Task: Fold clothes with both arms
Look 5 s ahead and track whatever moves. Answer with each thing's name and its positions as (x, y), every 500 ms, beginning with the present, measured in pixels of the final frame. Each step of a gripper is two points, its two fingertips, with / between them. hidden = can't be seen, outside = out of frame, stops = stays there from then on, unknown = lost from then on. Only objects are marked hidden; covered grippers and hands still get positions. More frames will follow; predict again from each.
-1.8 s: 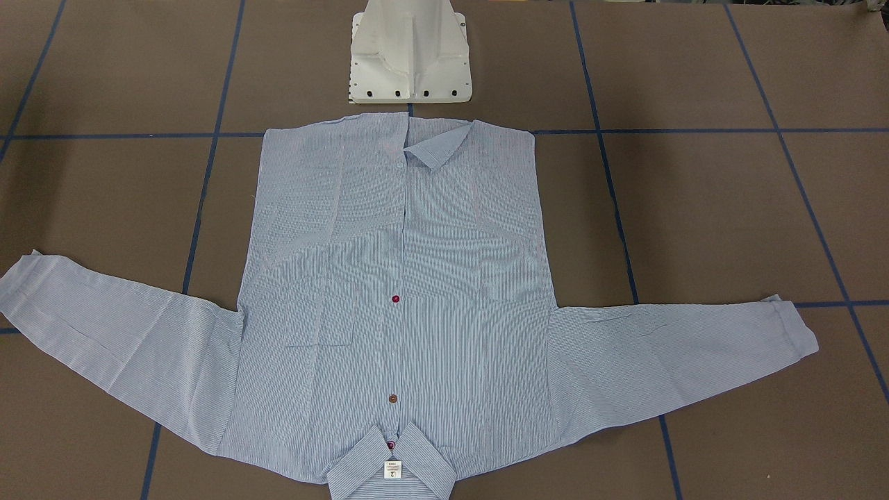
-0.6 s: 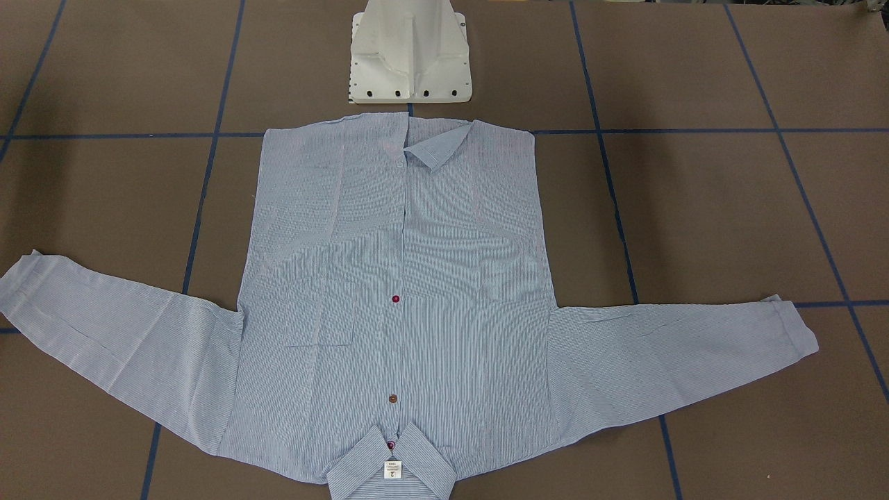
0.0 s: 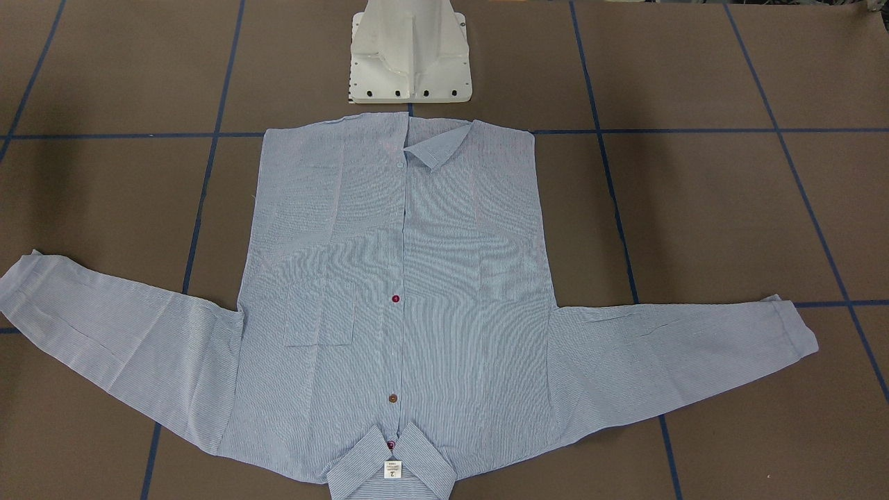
light blue striped shirt: (396, 314) (396, 314) (396, 314) (396, 314) (395, 313) (396, 312) (415, 314) (424, 313) (431, 312) stops
robot's right gripper: outside (21, 268)/outside (38, 272)/(7, 254) (36, 269)/(16, 255) (30, 261)/(30, 260) (70, 264)/(69, 264) (219, 311)/(219, 310) (330, 331)/(330, 331) (409, 323)/(408, 323) (446, 309)/(446, 309) (468, 309)/(465, 309)

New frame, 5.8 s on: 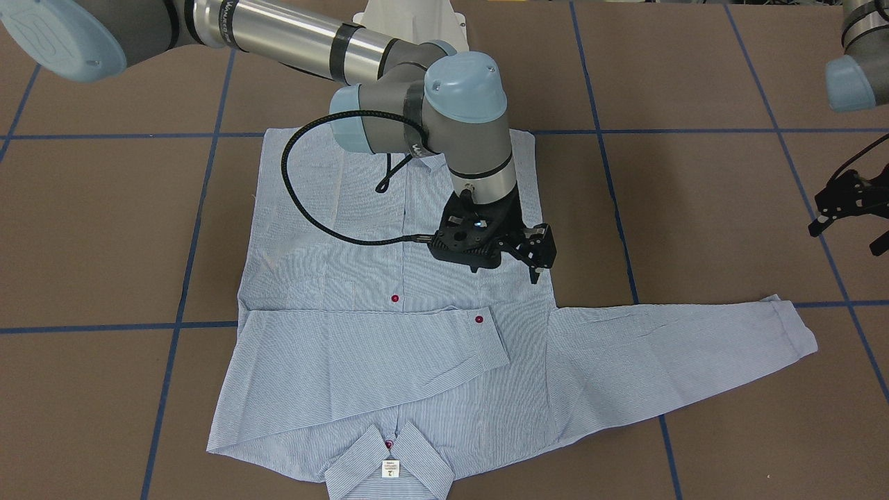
light blue striped shirt: (436, 311) (436, 311) (436, 311) (436, 311) (436, 311) (436, 311) (426, 310) (412, 308) (398, 304) stops
robot's left gripper: (872, 251)/(815, 233) (824, 300)/(774, 291) (815, 305)/(772, 301) (806, 307)/(774, 305) (802, 311)/(774, 309) (780, 311)/(779, 311) (725, 316)/(724, 316) (534, 293)/(534, 292) (393, 288)/(393, 288) (354, 278)/(353, 278) (338, 265)/(337, 265)
robot's right gripper: (533, 280)/(478, 271) (407, 328)/(359, 309) (308, 341)/(262, 320) (264, 342)/(218, 322) (257, 343)/(211, 323) (257, 343)/(211, 323) (232, 346)/(183, 328) (140, 335)/(87, 322) (78, 329)/(22, 320) stops

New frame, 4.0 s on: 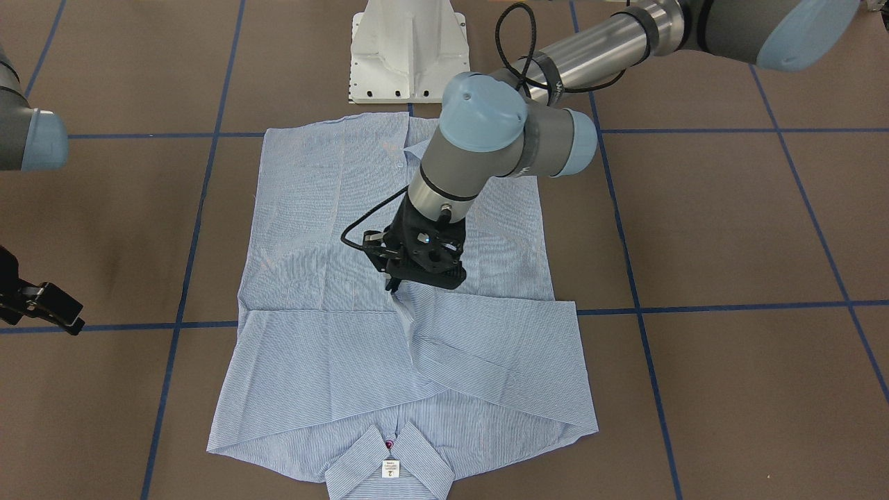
robot's left gripper: (392, 288)/(391, 288) (353, 278)/(353, 277) (337, 265)/(337, 265) (326, 260)/(325, 260) (316, 255)/(316, 255) (315, 250)/(300, 247) (311, 242)/(270, 232) (367, 214)/(323, 199) (434, 193)/(391, 173) (444, 193)/(400, 173) (447, 195)/(402, 174)
robot's right gripper: (77, 329)/(21, 320) (75, 329)/(19, 320) (76, 330)/(19, 320) (75, 330)/(19, 320) (76, 330)/(19, 321) (74, 330)/(18, 320) (78, 324)/(22, 314) (159, 261)/(114, 247) (257, 195)/(227, 175) (274, 164)/(251, 143) (277, 149)/(257, 130)

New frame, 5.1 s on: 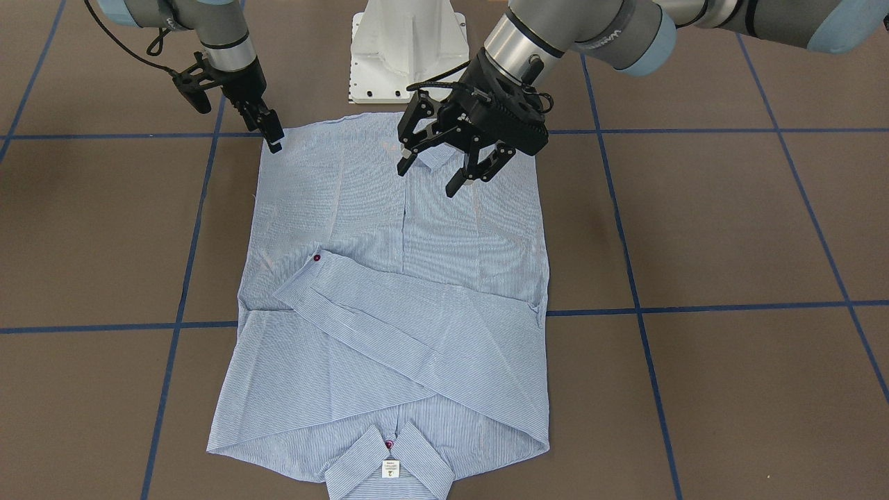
robot's left gripper: (447, 195)/(403, 175) (449, 196)/(404, 176) (449, 195)/(405, 176) (451, 196)/(406, 176) (486, 186)/(443, 168) (535, 155)/(496, 146) (533, 138)/(497, 140) (540, 136)/(507, 141) (547, 140)/(519, 146) stops
robot's right gripper: (277, 148)/(258, 129) (279, 144)/(260, 126) (279, 142)/(263, 126) (278, 141)/(265, 128) (273, 133)/(273, 133) (268, 131)/(267, 131) (267, 128)/(267, 127) stops

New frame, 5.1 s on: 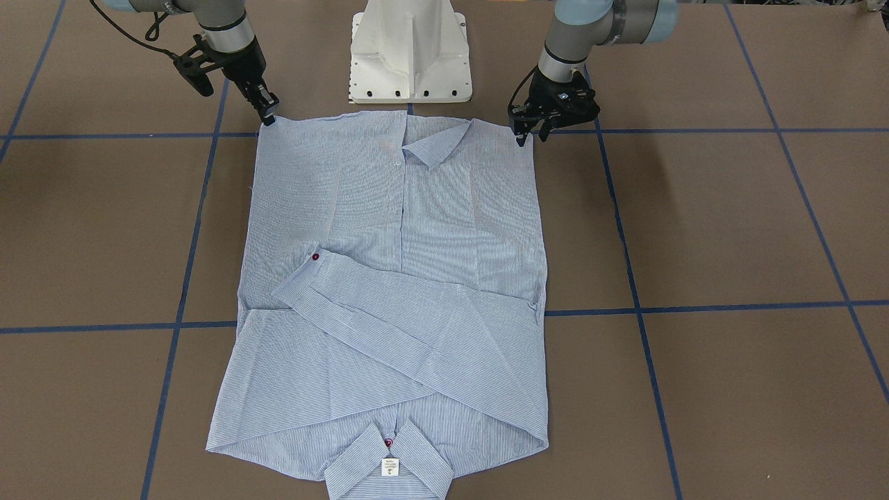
light blue striped shirt: (389, 299) (389, 299) (389, 299) (389, 299) (389, 299) (389, 294) (390, 287) (392, 282) (393, 282) (395, 301) (395, 326)
robot's left gripper: (540, 142)/(519, 147) (531, 139)/(516, 142) (524, 139)/(523, 140) (531, 137)/(516, 140) (531, 137)/(517, 140) (524, 138)/(524, 138) (518, 100)/(518, 100) (525, 78)/(525, 78) (537, 103)/(537, 103) (553, 148)/(553, 148) (570, 221)/(570, 221)
robot's right gripper: (270, 124)/(269, 123) (269, 124)/(269, 124) (269, 124)/(269, 124) (269, 123)/(269, 123) (269, 123)/(269, 123) (270, 122)/(270, 121) (264, 115)/(264, 115) (251, 118)/(250, 118) (243, 137)/(243, 137) (222, 168)/(222, 168) (227, 226)/(227, 225)

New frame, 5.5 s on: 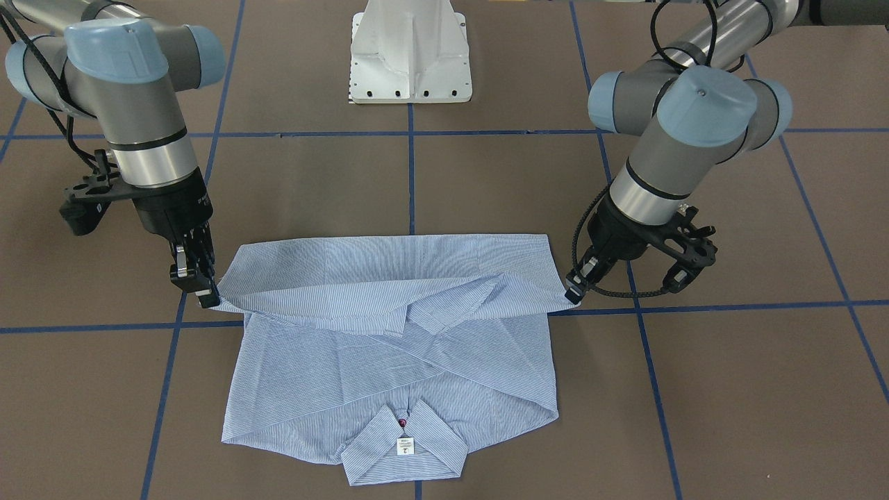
robot's left gripper: (573, 299)/(573, 300) (564, 363)/(564, 363) (567, 398)/(567, 399) (579, 409)/(579, 410) (586, 413)/(584, 415) (593, 410)/(580, 420) (616, 405)/(599, 414) (622, 393)/(602, 401) (623, 387)/(600, 395) (628, 384)/(605, 392) (630, 383)/(608, 391)
robot's right gripper: (212, 304)/(212, 303) (221, 353)/(221, 353) (223, 397)/(223, 396) (209, 410)/(209, 409) (208, 414)/(208, 412) (217, 430)/(215, 398) (230, 408)/(224, 361) (232, 334)/(224, 294) (242, 279)/(230, 246) (253, 283)/(240, 253) (252, 284)/(242, 261)

